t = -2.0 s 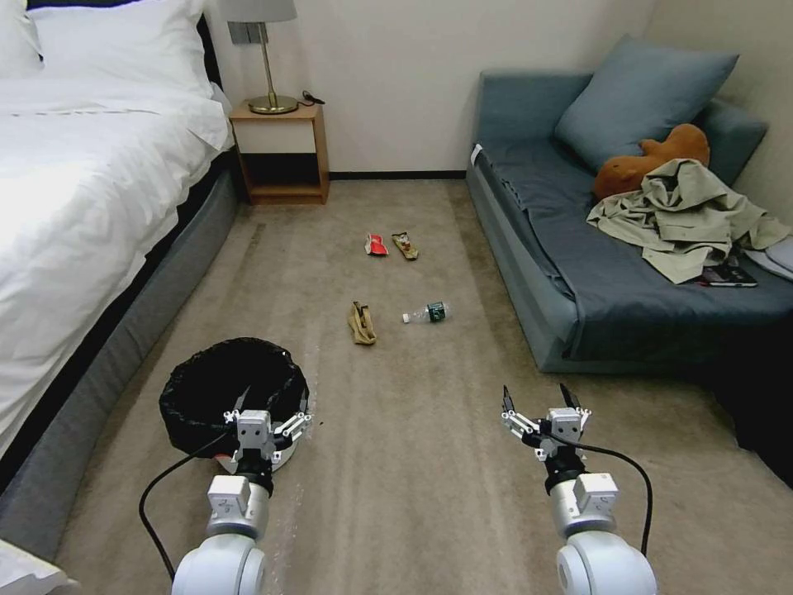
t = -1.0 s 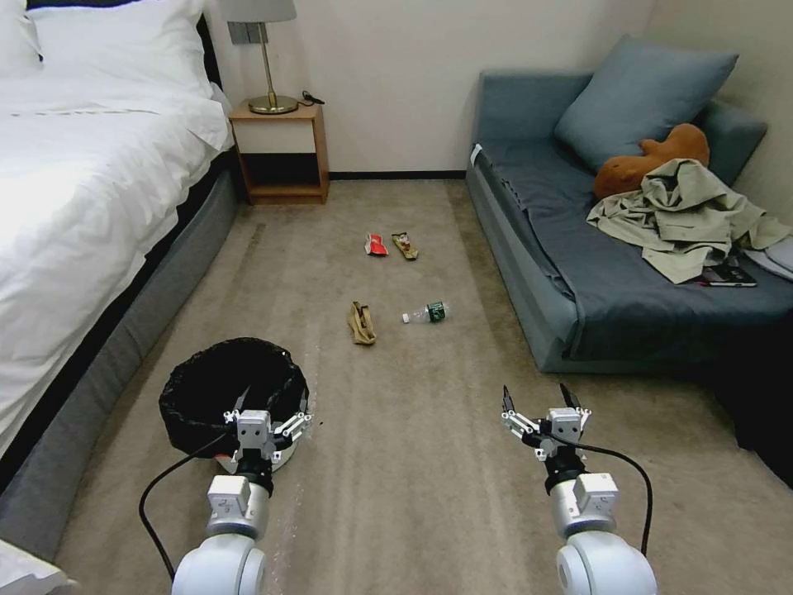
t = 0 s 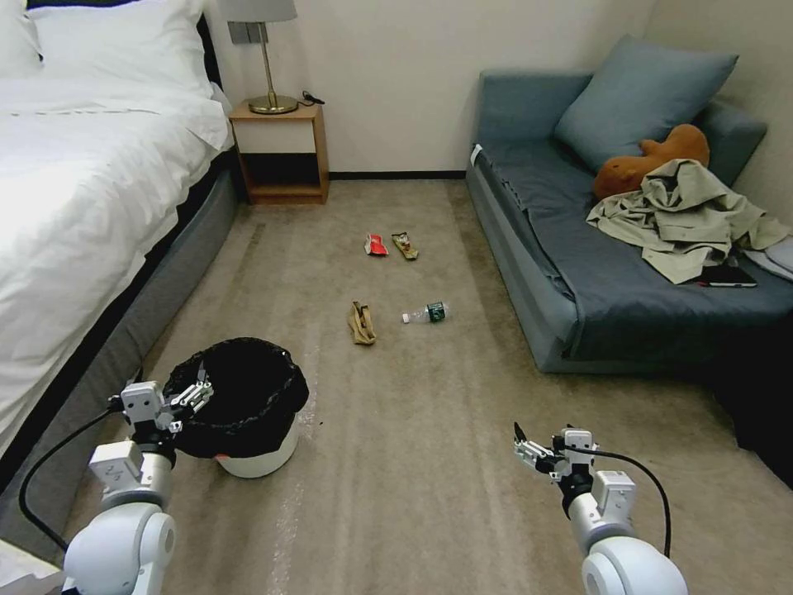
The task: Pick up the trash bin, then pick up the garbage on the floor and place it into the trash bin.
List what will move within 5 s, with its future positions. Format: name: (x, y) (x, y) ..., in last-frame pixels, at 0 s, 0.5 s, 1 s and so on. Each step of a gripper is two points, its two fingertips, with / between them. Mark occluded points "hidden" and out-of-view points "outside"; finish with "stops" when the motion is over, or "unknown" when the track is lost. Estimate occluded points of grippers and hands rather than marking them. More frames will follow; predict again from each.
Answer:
white trash bin with black liner: (235, 405) (235, 405) (235, 405) (235, 405) (235, 405) (235, 405) (235, 405) (234, 406) (236, 407) (227, 405) (210, 410)
robot's left gripper: (141, 376)/(204, 366) (109, 321)/(174, 317) (77, 352)/(139, 340) (78, 389)/(135, 374) (99, 372)/(154, 367) (123, 367)/(176, 364) (158, 387)/(206, 387) (171, 389)/(202, 389) (171, 384)/(177, 384) (167, 391)/(170, 391) (148, 393)/(152, 392)
robot's right gripper: (571, 429)/(517, 427) (623, 369)/(562, 377) (607, 382)/(548, 384) (602, 389)/(545, 389) (588, 396)/(532, 397) (580, 395)/(526, 396) (578, 400)/(525, 400) (567, 401)/(515, 402) (555, 407)/(504, 409) (555, 418)/(504, 420) (548, 425)/(498, 426)

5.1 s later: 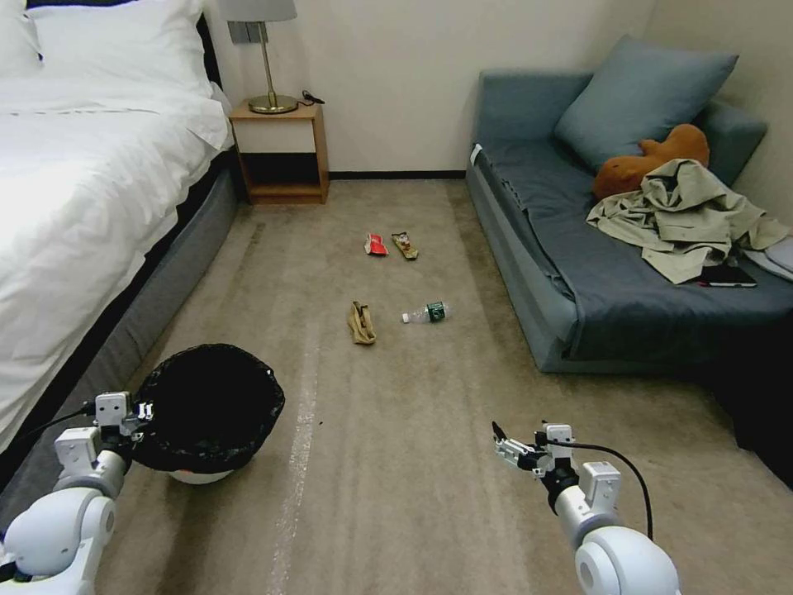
white trash bin with black liner: (207, 412) (195, 412) (196, 405) (193, 403) (191, 400) (191, 401) (189, 402) (186, 402) (183, 403) stops
crumpled brown paper bag: (362, 324) (362, 324) (362, 324) (360, 333) (360, 343) (360, 356) (359, 372) (357, 397) (356, 421) (353, 455) (348, 492)
clear plastic bottle with green label: (428, 314) (428, 314) (428, 314) (428, 323) (429, 332) (432, 343) (434, 358) (437, 381) (440, 404) (443, 434) (446, 467)
crushed red and white paper cup: (375, 245) (375, 245) (375, 245) (375, 251) (376, 257) (376, 264) (375, 273) (375, 286) (375, 299) (374, 315) (372, 332)
robot's left gripper: (145, 393)/(148, 393) (138, 391)/(141, 391) (135, 384)/(138, 384) (132, 381)/(135, 381) (131, 378)/(134, 378) (130, 379)/(133, 378) (129, 380)/(132, 380) (125, 379)/(129, 379) (123, 380)/(126, 380) (126, 381)/(129, 381) (127, 386)/(130, 386)
robot's right gripper: (545, 425)/(495, 426) (527, 422)/(478, 425) (523, 421)/(475, 426) (521, 421)/(474, 425) (517, 420)/(469, 425) (512, 423)/(465, 428) (511, 425)/(464, 430) (507, 424)/(461, 429) (503, 426)/(457, 431) (501, 431)/(456, 438) (494, 438)/(449, 446)

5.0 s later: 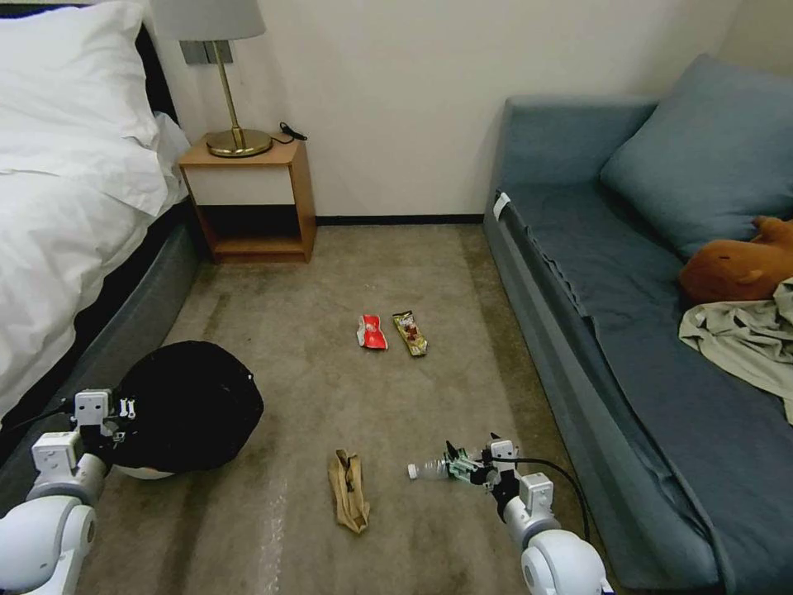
white trash bin with black liner: (185, 409) (184, 408) (191, 406) (204, 402) (208, 401) (209, 400) (211, 399) (214, 400) (213, 407) (221, 408) (237, 413)
crumpled brown paper bag: (348, 492) (346, 518) (346, 523) (346, 523) (345, 523) (345, 524) (344, 524) (335, 495) (353, 436) (358, 327) (235, 336)
clear plastic bottle with green label: (446, 467) (449, 489) stops
robot's left gripper: (127, 386)/(130, 386) (123, 386)/(126, 386) (127, 384)/(130, 384) (147, 381)/(150, 381) (146, 374)/(149, 374) (144, 376)/(147, 376) (151, 382)/(154, 382) (151, 386)/(154, 385) (149, 392)/(152, 392) (158, 394)/(161, 394) (178, 396)/(181, 396)
robot's right gripper: (494, 438)/(449, 446) (467, 433)/(425, 446) (404, 441)/(366, 458) (374, 502)/(335, 525) (365, 517)/(327, 543) (368, 520)/(331, 550) (355, 530)/(336, 545) (347, 497)/(347, 497) (363, 439)/(363, 439) (366, 336)/(366, 336) (249, 359)/(249, 359)

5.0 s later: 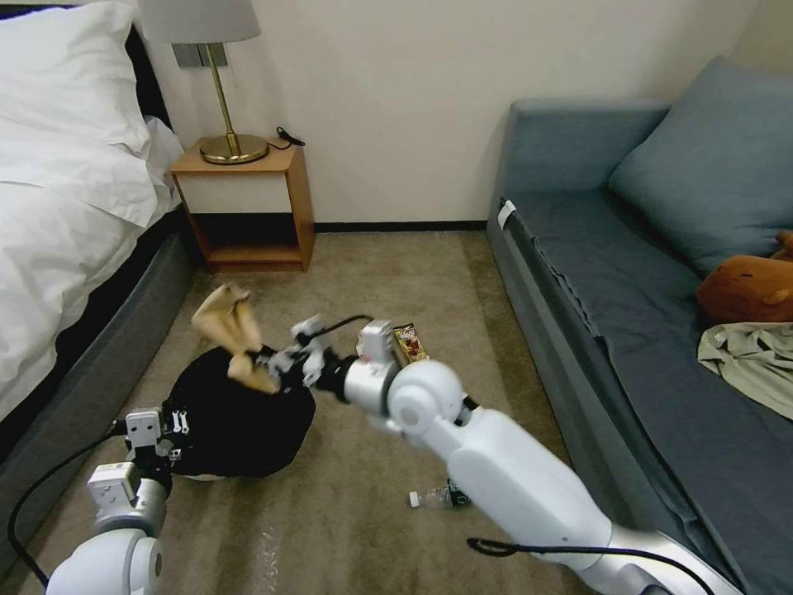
crumpled brown paper bag: (235, 336) (245, 362) (251, 389) (242, 417) (235, 439) stops
clear plastic bottle with green label: (450, 493) (450, 493) (450, 493) (450, 493) (450, 493) (450, 493) (450, 493) (450, 493) (451, 495) (454, 494) (460, 464)
robot's right gripper: (249, 359)/(249, 359) (268, 396)/(267, 396) (270, 393)/(255, 401) (286, 395)/(246, 416) (355, 399)/(320, 431) (411, 434)/(386, 473) (444, 452)/(424, 494) (460, 466)/(441, 508) (466, 470)/(448, 508) (459, 485)/(450, 503) (456, 462)/(453, 469)

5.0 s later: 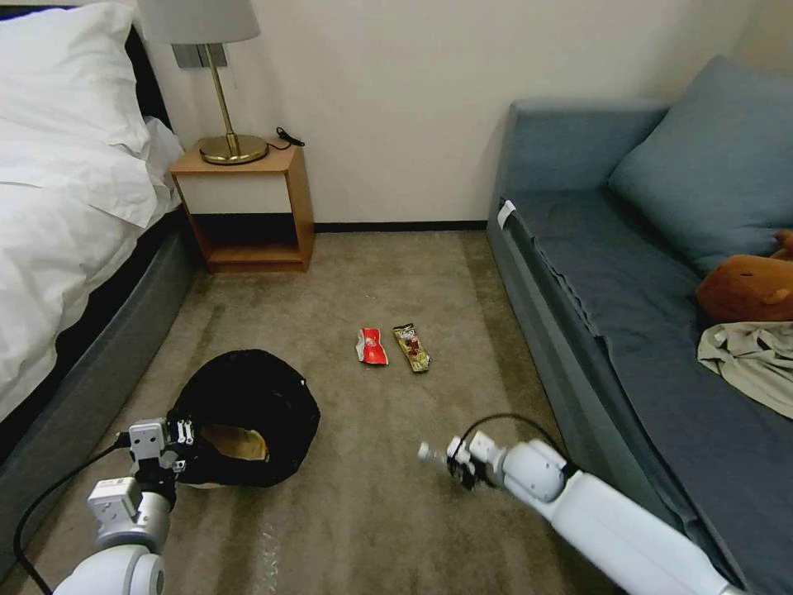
white trash bin with black liner: (243, 419) (243, 415) (247, 416) (244, 416) (245, 421) (239, 419) (217, 423) (207, 423) stops
crumpled brown paper bag: (233, 441) (233, 438) (237, 439) (237, 441) (239, 446) (235, 443) (211, 445) (200, 445) stops
clear plastic bottle with green label: (460, 464) (425, 355) (275, 325) (224, 388) (256, 386) (248, 415) (239, 414) stops
crushed red and white paper cup: (372, 347) (372, 347) hidden (372, 347) (372, 347) (372, 347) (372, 347) (371, 351) (370, 357) (369, 363) (369, 381)
robot's left gripper: (184, 405)/(187, 404) (185, 400)/(188, 400) (190, 401)/(193, 401) (190, 402)/(193, 402) (192, 408)/(195, 408) (185, 405)/(188, 405) (152, 407)/(154, 406) (150, 408)/(153, 407) (138, 408)/(141, 408) stops
robot's right gripper: (456, 462)/(453, 469) (410, 341)/(405, 346) (274, 324)/(267, 330) (231, 386)/(222, 392) (268, 380)/(248, 393) (282, 372)/(238, 401) (367, 330)/(326, 345) (418, 351)/(379, 360) (415, 358)/(376, 367) (413, 361)/(374, 371) (411, 362)/(373, 373)

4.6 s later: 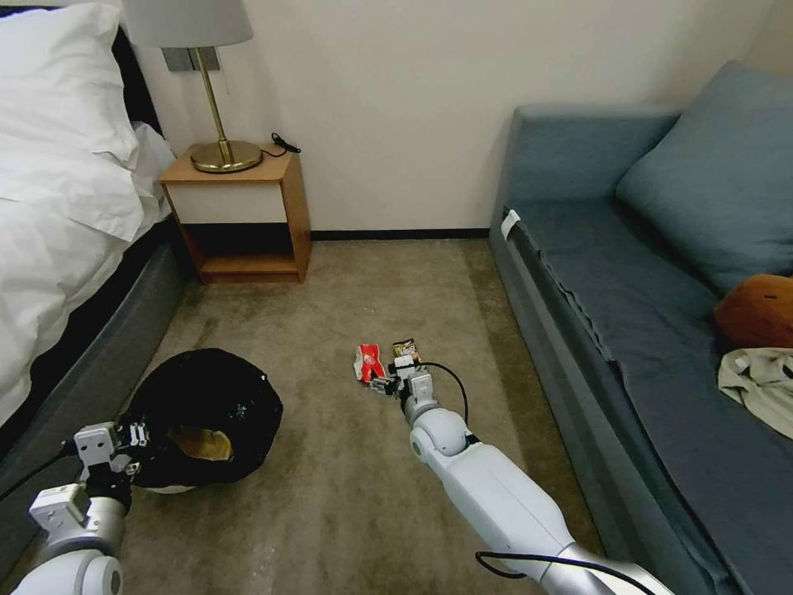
white trash bin with black liner: (203, 420) (205, 421) (207, 422) (213, 422) (214, 421) (212, 417) (212, 412) (211, 406) stops
clear plastic bottle with green label: (235, 412) (236, 413) (237, 414) (244, 413) (246, 413) (244, 410) (243, 404) (242, 400) stops
crushed red and white paper cup: (369, 364) (369, 385) (368, 405) (368, 427) (367, 447) (365, 459) (365, 466) (365, 466) (365, 466) (361, 466) (358, 438)
robot's left gripper: (138, 408)/(141, 407) (142, 408)/(145, 407) (145, 409)/(148, 409) (150, 409)/(153, 409) (151, 407)/(154, 406) (147, 405)/(150, 405) (145, 401)/(148, 400) (145, 394)/(148, 393) stops
robot's right gripper: (412, 361)/(374, 371) (411, 363)/(372, 373) (409, 369)/(371, 380) (408, 375)/(369, 386) (403, 380)/(365, 394) (384, 403)/(347, 421) (361, 444)/(324, 468) (363, 461)/(327, 488) (364, 458)/(338, 478) (356, 466)/(350, 471) (354, 461)/(354, 461)

